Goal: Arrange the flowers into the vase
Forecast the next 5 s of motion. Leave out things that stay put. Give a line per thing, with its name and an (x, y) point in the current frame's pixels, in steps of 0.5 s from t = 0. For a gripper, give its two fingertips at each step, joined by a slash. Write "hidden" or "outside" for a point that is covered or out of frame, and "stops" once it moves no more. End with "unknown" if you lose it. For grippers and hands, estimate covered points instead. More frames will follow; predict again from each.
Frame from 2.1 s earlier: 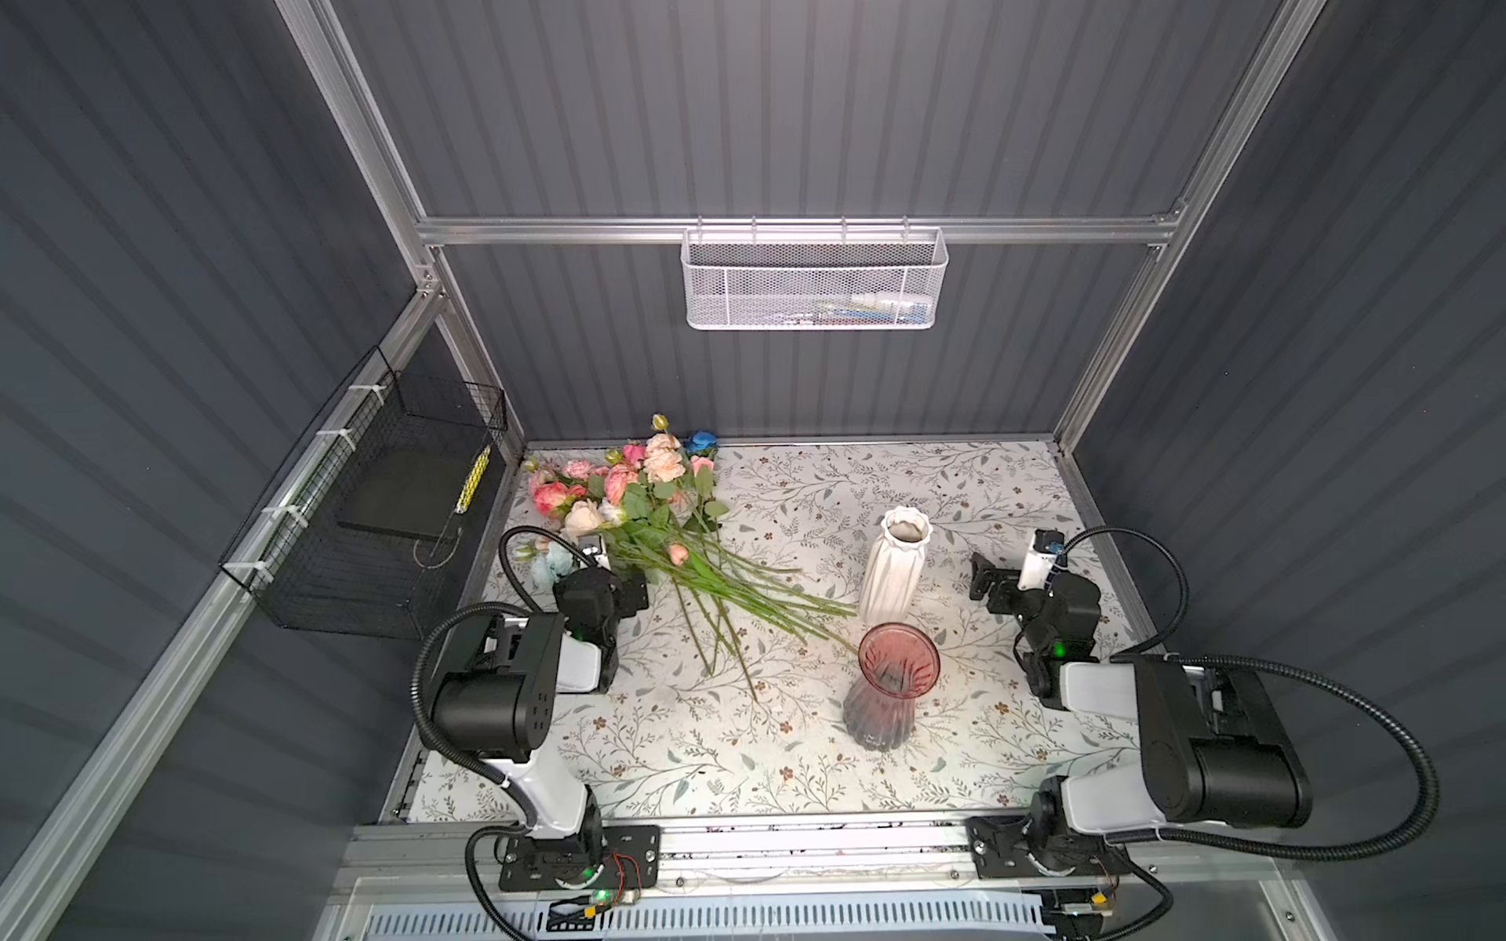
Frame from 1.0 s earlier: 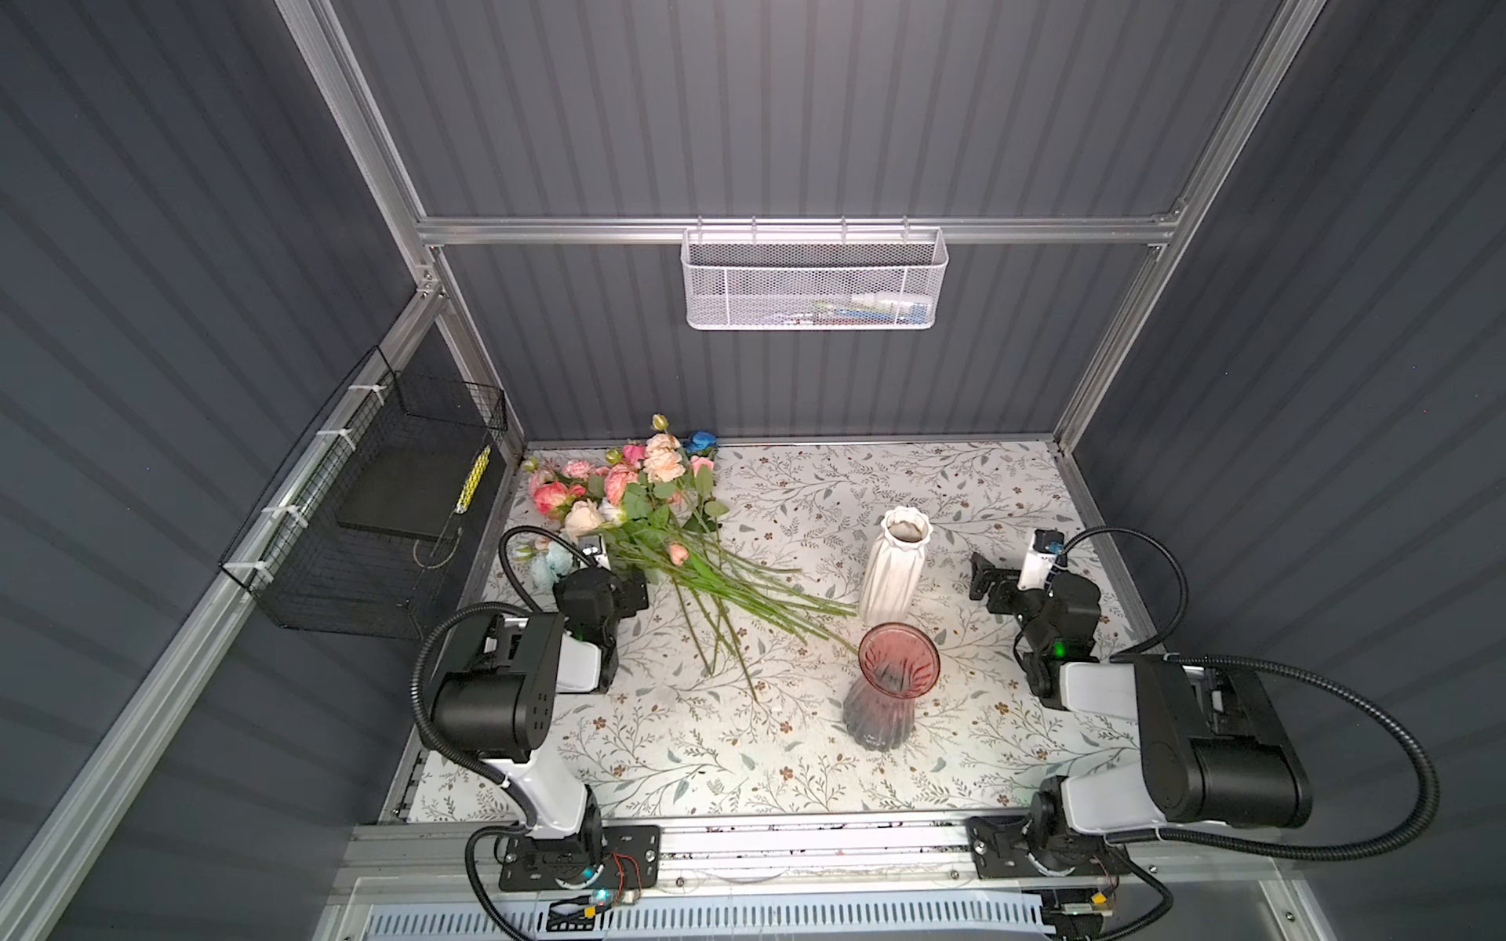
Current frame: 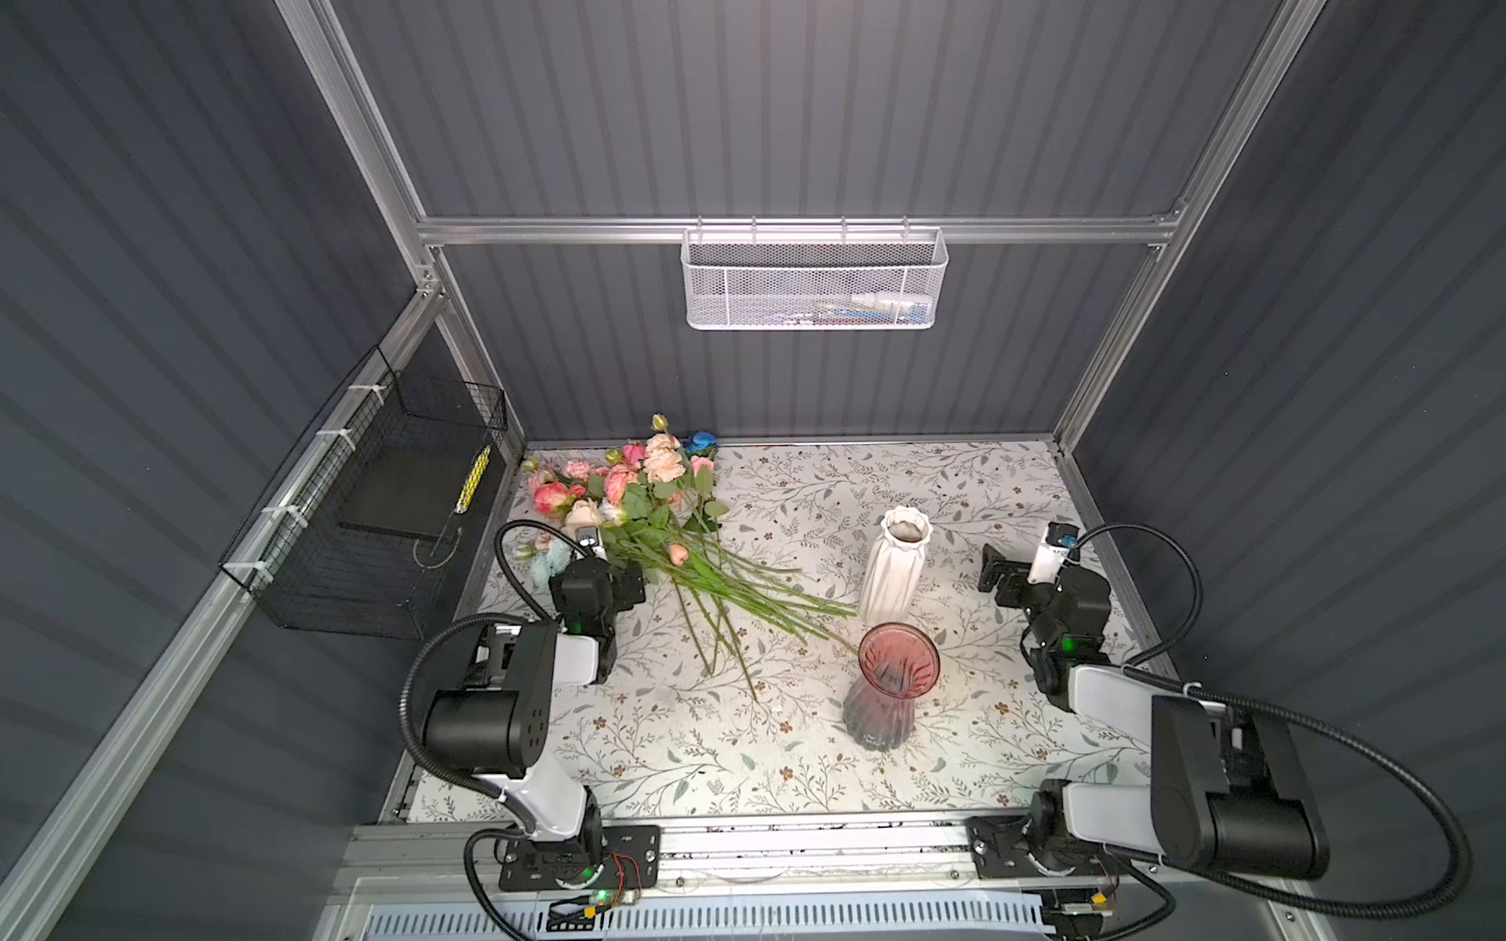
white ribbed vase: (894, 565) (894, 565) (894, 565) (894, 565) (894, 565) (908, 560) (941, 546) (972, 532) stops
robot's left gripper: (573, 570)/(628, 561) (553, 529)/(609, 508) (578, 525)/(609, 487) (637, 493)/(669, 468) (769, 512)/(815, 520) (766, 534)/(810, 543) (754, 543)/(799, 554) (738, 548)/(789, 560) (733, 561)/(783, 564) (763, 584)/(808, 583) (797, 543)/(833, 541)
robot's right gripper: (984, 549)/(1042, 554) (1034, 505)/(1092, 533) (1021, 505)/(1061, 539) (932, 523)/(976, 528) (870, 532)/(925, 522) (885, 525)/(921, 519) (964, 494)/(1005, 499) (954, 472)/(1012, 483) (923, 562)/(977, 558) (925, 613)/(976, 602) (937, 624)/(987, 612)

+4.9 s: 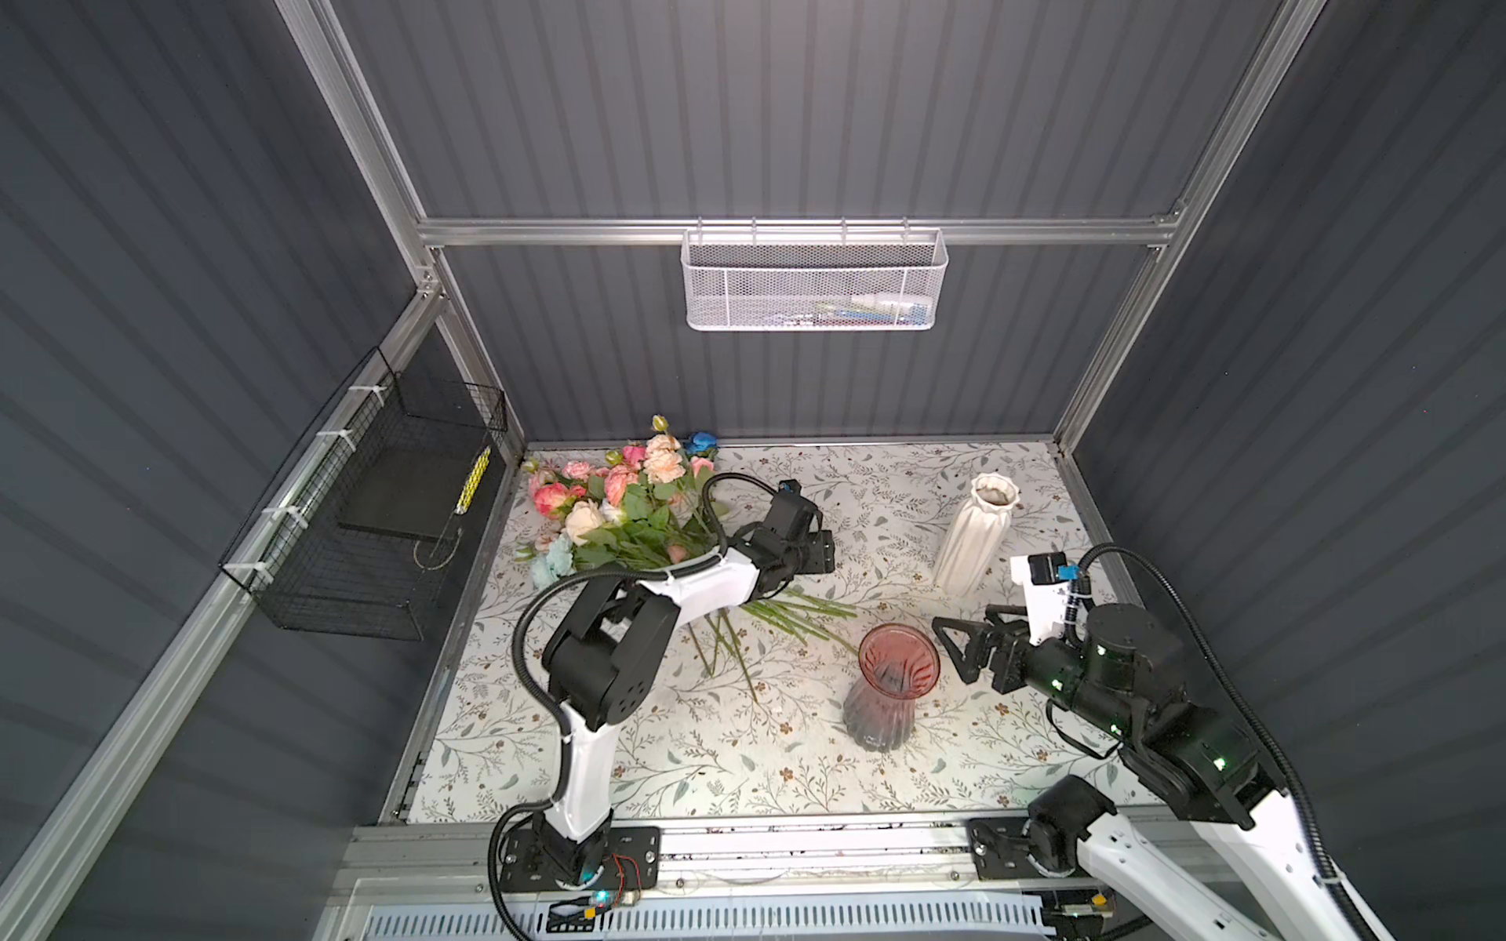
red glass vase: (889, 685) (889, 685) (889, 685) (889, 685) (889, 685) (889, 685) (853, 659) (818, 614) (809, 590) stops
bunch of mixed flowers: (659, 529) (659, 532) (638, 548) stops
white rose: (659, 539) (659, 541) (637, 565) (624, 574) stops
peach flower spray with bud: (654, 522) (654, 525) (635, 546) (626, 558) stops
cream rose: (640, 548) (640, 550) (613, 566) (598, 569) stops
robot's left gripper: (796, 540)/(833, 538) (790, 567)/(823, 566) (738, 623)/(771, 623) (708, 636)/(751, 632) (726, 589)/(779, 585) (716, 595)/(769, 592) (701, 604)/(756, 601) (672, 614)/(730, 610) (657, 616)/(716, 610) (642, 608)/(669, 601) (643, 611)/(662, 604)
robot's right gripper: (934, 622)/(984, 610) (942, 625)/(994, 613) (940, 621)/(992, 608) (934, 636)/(980, 619) (904, 672)/(947, 650) (908, 640)/(929, 636) (880, 621)/(886, 619) (828, 566)/(834, 564) (802, 536)/(852, 526) (856, 549)/(902, 539) (875, 569)/(919, 558)

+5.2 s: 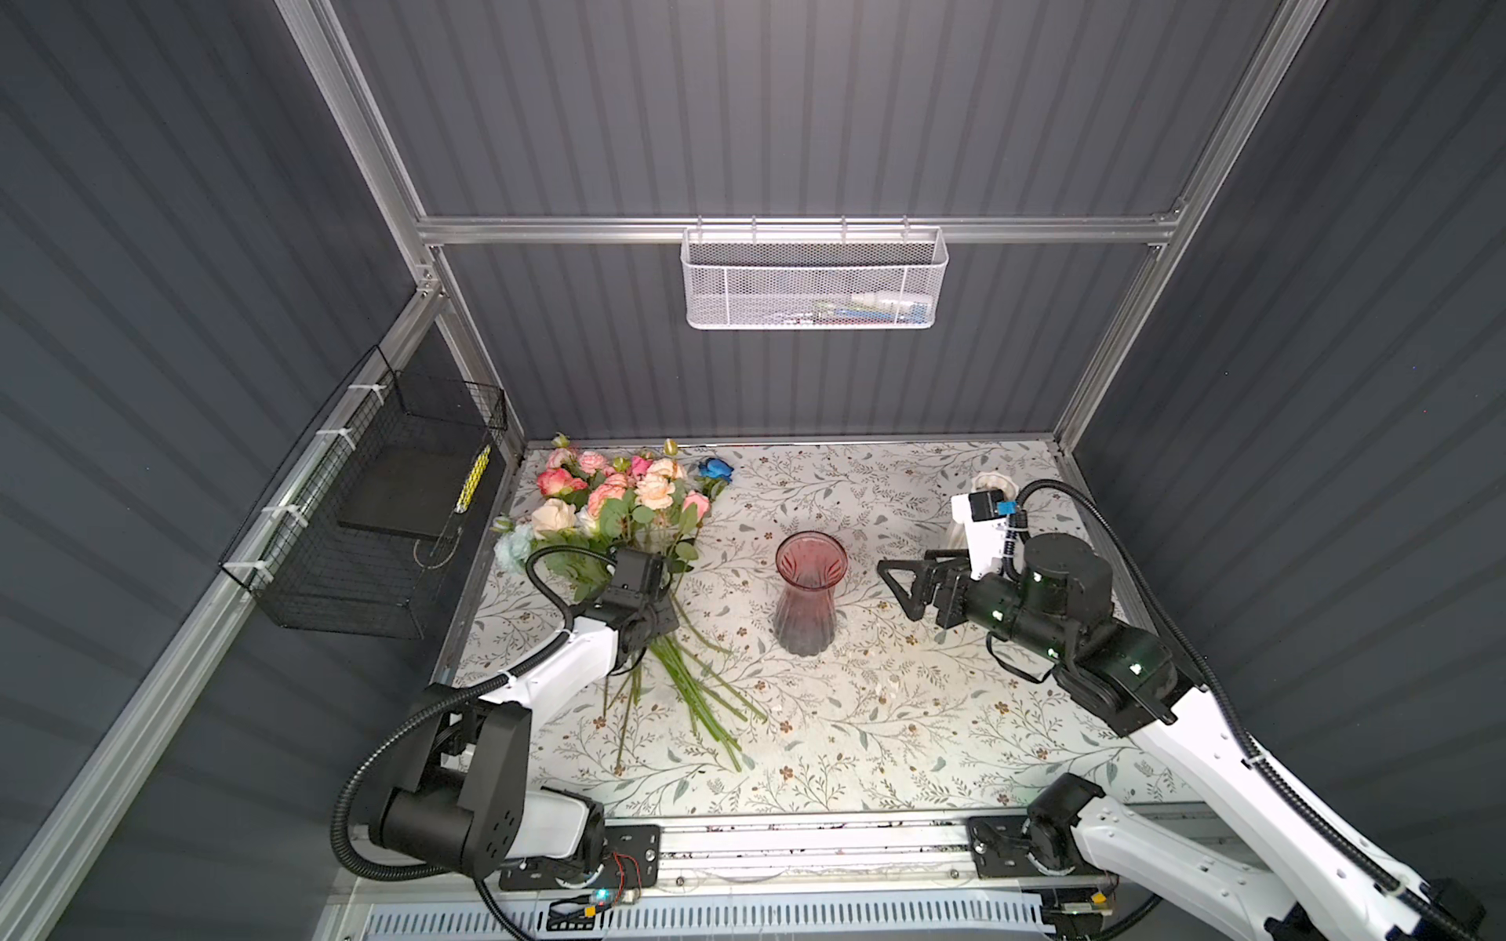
white rose: (624, 574) (631, 574) (639, 496) (650, 409) (723, 346) (783, 337) (871, 322) (885, 330) (829, 435) stops
robot's left gripper: (646, 612)/(659, 607) (654, 603)/(656, 603) (659, 567)/(661, 567) (664, 471)/(665, 471) (716, 462)/(717, 463) (754, 481)/(754, 482) (678, 470)/(717, 501) (636, 542)/(687, 555) (626, 568)/(680, 565) (622, 589)/(660, 577) (640, 662)/(661, 652)
robot's right gripper: (880, 567)/(924, 557) (883, 566)/(929, 556) (886, 567)/(932, 557) (880, 574)/(915, 556) (762, 569)/(775, 530) (723, 541)/(725, 530) (795, 502)/(797, 499) (801, 455)/(804, 453) (793, 518)/(823, 496) (827, 553)/(857, 529) (862, 571)/(890, 545)

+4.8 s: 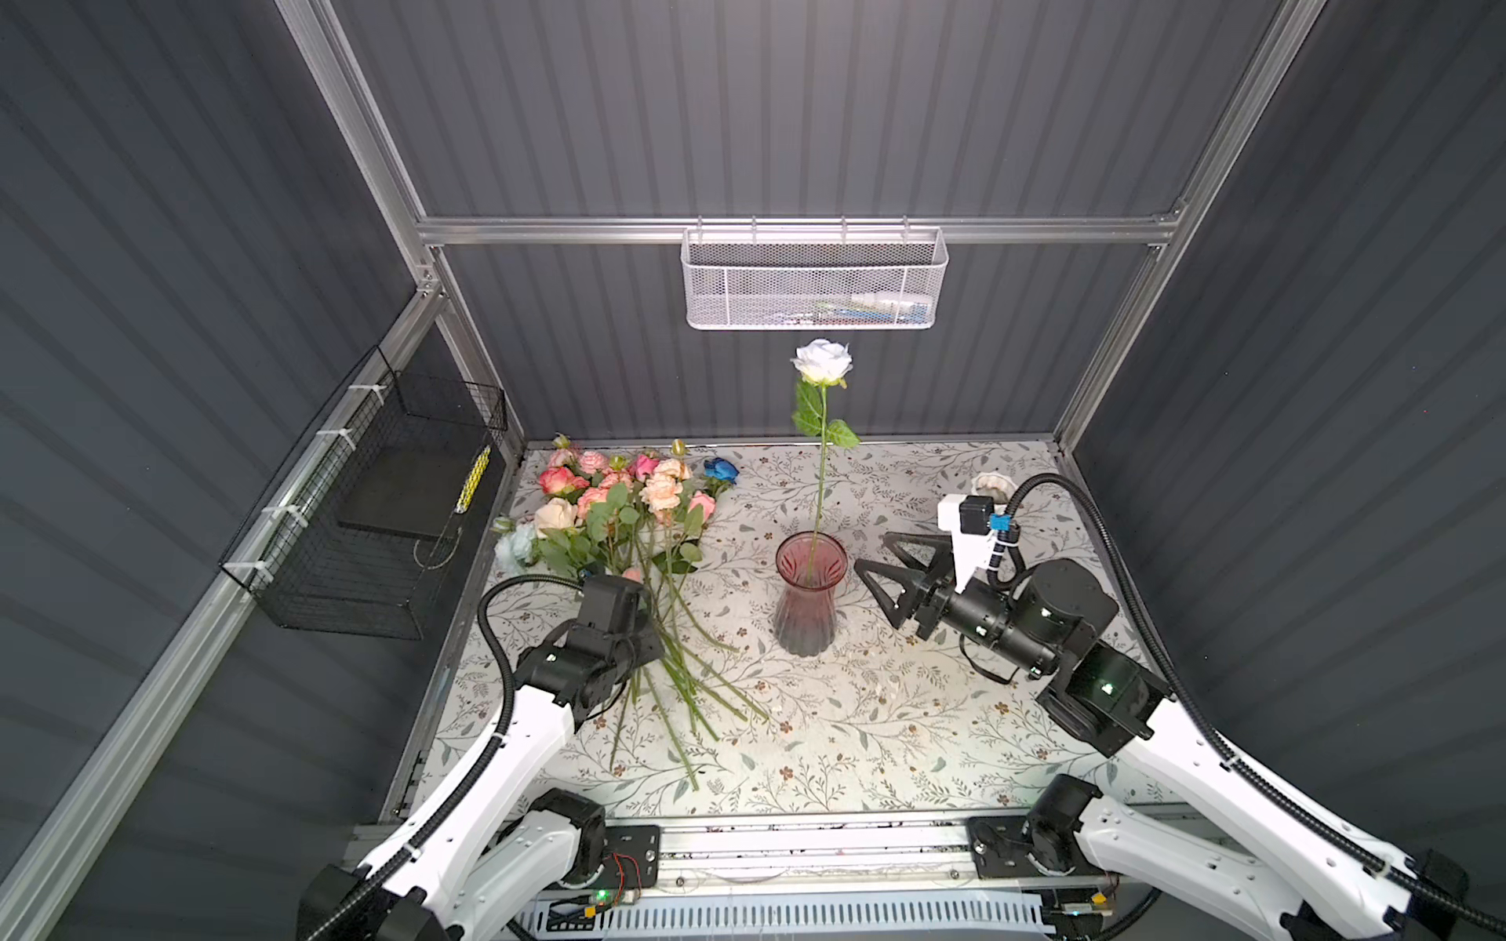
peach flower spray with bud: (626, 562) (626, 563) (625, 560) (620, 534) (678, 374) (748, 246) (836, 252) (920, 256) (886, 273) (811, 360) (758, 400)
robot's left gripper: (629, 633)/(654, 622) (652, 670)/(666, 664) (655, 671)/(666, 666) (653, 658)/(654, 657) (667, 530)/(669, 529) (728, 556)/(729, 558) (735, 572)/(737, 581) (648, 544)/(696, 570) (621, 572)/(675, 581) (625, 581)/(679, 584) (624, 591)/(674, 584)
robot's right gripper: (856, 565)/(884, 538) (866, 571)/(895, 546) (868, 570)/(898, 545) (872, 570)/(902, 544) (868, 566)/(891, 535) (748, 540)/(761, 497) (709, 494)/(709, 491) (845, 446)/(847, 442) (830, 413)/(833, 411) (805, 498)/(826, 485) (838, 541)/(867, 520)

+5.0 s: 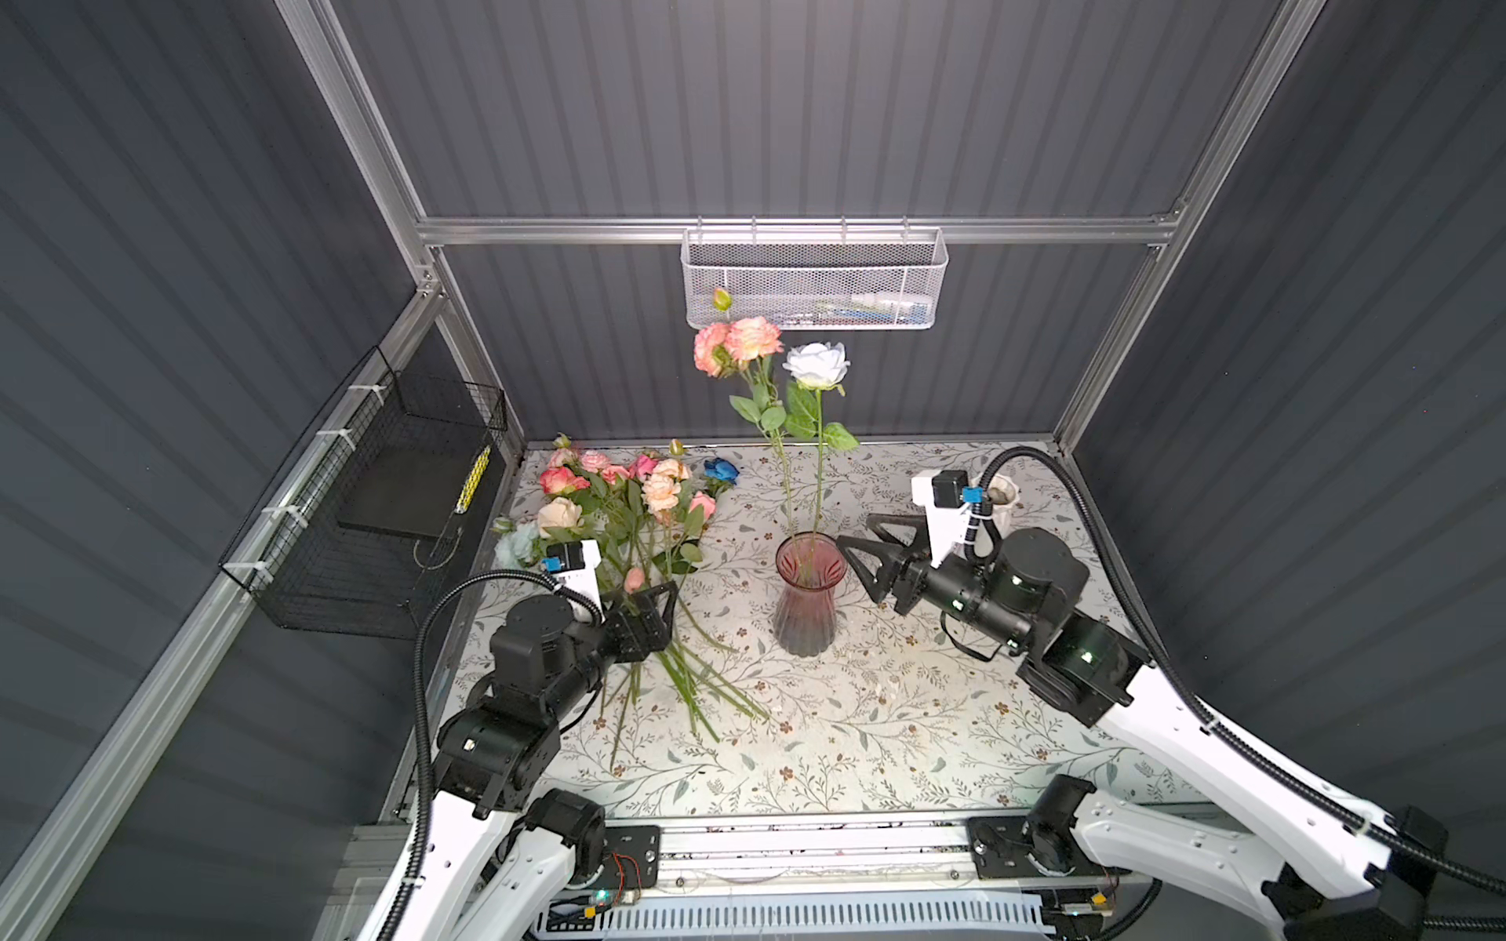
cream rose: (600, 567) (600, 567) (600, 567) (603, 568) (605, 569) (603, 559) (602, 498) (614, 426) (627, 396) (818, 384) (971, 345)
robot's left gripper: (624, 591)/(674, 584) (641, 627)/(668, 616) (621, 618)/(636, 607) (624, 607)/(636, 597) (626, 607)/(636, 599) (631, 605)/(633, 603) (616, 532)/(617, 532) (650, 503)/(651, 503) (659, 520)/(660, 521) (634, 506)/(660, 529) (631, 530)/(660, 531)
robot's right gripper: (838, 541)/(867, 520) (850, 575)/(874, 552) (866, 580)/(890, 556) (870, 582)/(895, 557) (873, 582)/(898, 557) (875, 583)/(899, 559) (882, 586)/(906, 560) (762, 628)/(775, 586) (652, 615)/(661, 594) (725, 596)/(726, 592) (849, 477)/(852, 474)

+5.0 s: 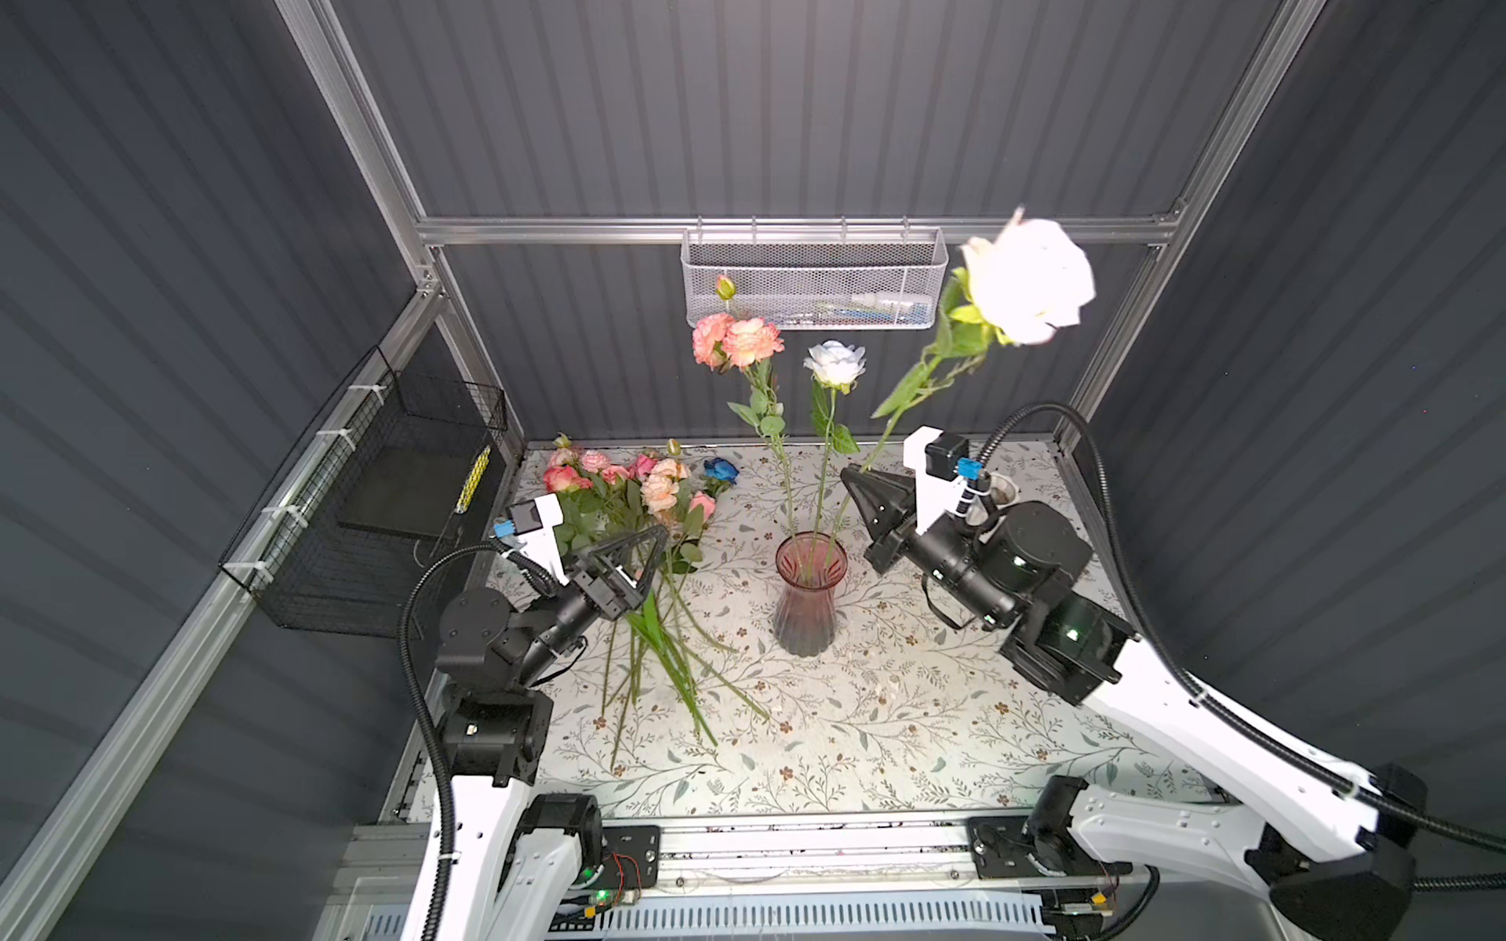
cream rose: (974, 341) (882, 385) (858, 447) (866, 445) stops
coral pink rose: (595, 541) (595, 541) (595, 541) (595, 541) (595, 541) (595, 541) (598, 536) (585, 489) (620, 361) (770, 268) (854, 287)
robot's left gripper: (631, 531)/(660, 532) (637, 545)/(664, 538) (640, 562)/(668, 547) (636, 601)/(657, 582) (624, 617)/(635, 608) (618, 614)/(630, 605) (622, 607)/(631, 601) (619, 593)/(621, 593) (636, 492)/(637, 492) (777, 461)/(778, 461) (801, 467)/(802, 468)
robot's right gripper: (846, 473)/(849, 471) (808, 505)/(824, 497) (826, 527)/(859, 513) (877, 570)/(903, 553) (895, 585)/(919, 567) (906, 590)/(930, 571) (905, 591)/(930, 572) (908, 591)/(933, 573) (918, 587)/(943, 568) (927, 583)/(952, 564) (938, 587)/(962, 567)

